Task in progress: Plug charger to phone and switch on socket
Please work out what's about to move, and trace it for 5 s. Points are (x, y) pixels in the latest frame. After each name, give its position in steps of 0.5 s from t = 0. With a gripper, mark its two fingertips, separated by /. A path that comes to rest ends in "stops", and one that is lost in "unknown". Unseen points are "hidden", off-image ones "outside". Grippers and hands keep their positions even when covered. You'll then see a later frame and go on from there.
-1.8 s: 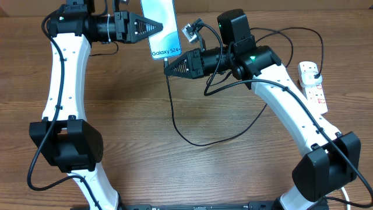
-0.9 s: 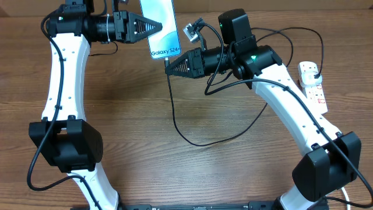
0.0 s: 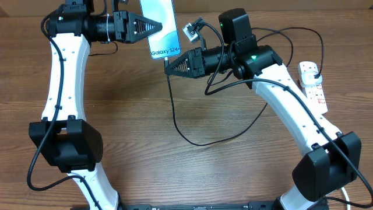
black charger cable: (265, 106) (266, 105) (266, 105) (266, 105) (266, 105) (266, 103) (265, 101) (267, 99) stops
robot's right gripper: (168, 71)/(168, 71) (168, 70)/(168, 70) (168, 70)/(168, 70) (168, 70)/(168, 70) (168, 70)/(168, 70) (170, 70)/(170, 70) (171, 70)/(171, 70) (175, 68)/(175, 68) stops

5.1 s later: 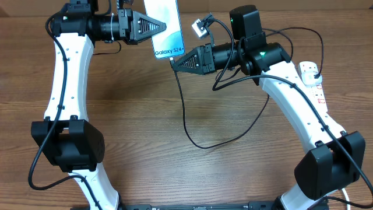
Galaxy smartphone: (164, 26) (164, 25) (164, 23) (164, 22) (164, 20) stops
robot's left gripper: (169, 29)/(169, 29) (168, 28)/(168, 28) (168, 26)/(168, 26) (168, 24)/(168, 24) stops

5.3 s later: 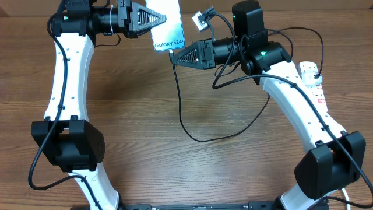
Galaxy smartphone: (164, 18) (164, 17) (163, 17) (162, 17) (162, 17) (164, 19) (160, 49) (171, 75) (175, 82) stops
robot's left gripper: (169, 22)/(169, 21) (168, 21)/(168, 21) (168, 21)/(168, 21) (167, 21)/(167, 21) (166, 20)/(166, 20) (168, 21)/(168, 21) (161, 50)/(161, 50) (170, 77)/(171, 77) (173, 83)/(174, 82) (166, 86)/(173, 83) (157, 86)/(173, 79)
robot's right gripper: (173, 60)/(173, 60) (173, 60)/(173, 60) (173, 59)/(173, 59) (172, 58)/(172, 58) (170, 57)/(170, 57) (169, 58)/(176, 58) (186, 73)/(205, 79) (210, 73)/(232, 82) (210, 74)/(232, 83) (211, 75)/(234, 84) (217, 78)/(241, 86)

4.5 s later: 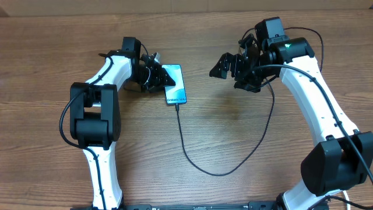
robot's left gripper: (166, 86)/(173, 83) (157, 86)/(173, 79) (140, 82)/(161, 74) (118, 45)/(145, 40) stops
robot's right gripper: (211, 75)/(234, 84) (217, 78)/(241, 86) (241, 77)/(266, 89) (319, 60)/(344, 79) (344, 70)/(370, 89) (328, 83)/(351, 99) (326, 84)/(349, 100) (324, 85)/(347, 101) (323, 86)/(346, 102) (322, 86)/(344, 102) (319, 88)/(341, 104)

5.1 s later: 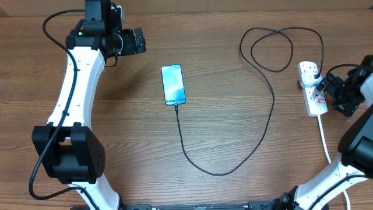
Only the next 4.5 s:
robot's right gripper: (319, 89)/(341, 105) (345, 82)/(370, 104) (296, 88)/(327, 103) (269, 117)/(297, 134) (268, 116)/(296, 134) (246, 111)/(277, 119) (259, 115)/(292, 121) (274, 117)/(307, 121) (273, 116)/(305, 115) (269, 117)/(300, 114)

